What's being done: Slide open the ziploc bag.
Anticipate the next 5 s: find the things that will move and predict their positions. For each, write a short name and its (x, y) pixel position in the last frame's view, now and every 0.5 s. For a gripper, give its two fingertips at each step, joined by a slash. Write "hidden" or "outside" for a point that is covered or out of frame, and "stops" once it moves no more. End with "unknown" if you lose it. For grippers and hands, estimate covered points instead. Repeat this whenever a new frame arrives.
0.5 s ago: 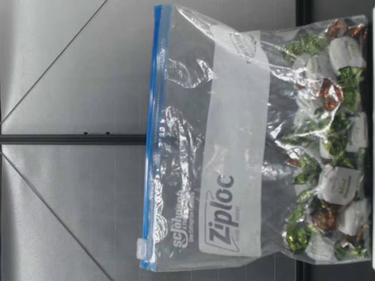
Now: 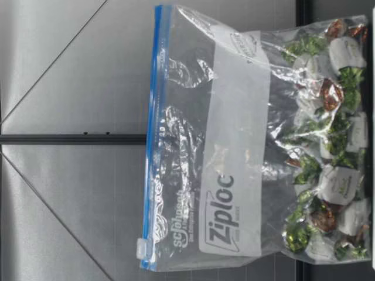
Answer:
ziploc bag of candies: (253, 142) (253, 142) (253, 142) (253, 142) (254, 142) (254, 142) (257, 141) (263, 141) (263, 142) (262, 141) (259, 144)
robot's left gripper: outside outside outside (185, 271)/outside (177, 271)/(174, 274) (179, 272)/(178, 273) (180, 273)/(179, 274) (174, 269)/(173, 270) (179, 272)/(178, 273) (183, 276)/(182, 276) outside
robot's right gripper: outside outside (27, 220)/(69, 205) (77, 255)/(109, 234) (112, 262)/(138, 239) (139, 270)/(161, 246) (152, 258)/(161, 248) (153, 217)/(156, 216) (169, 148)/(170, 149) (178, 77)/(179, 82) (170, 18)/(171, 23)

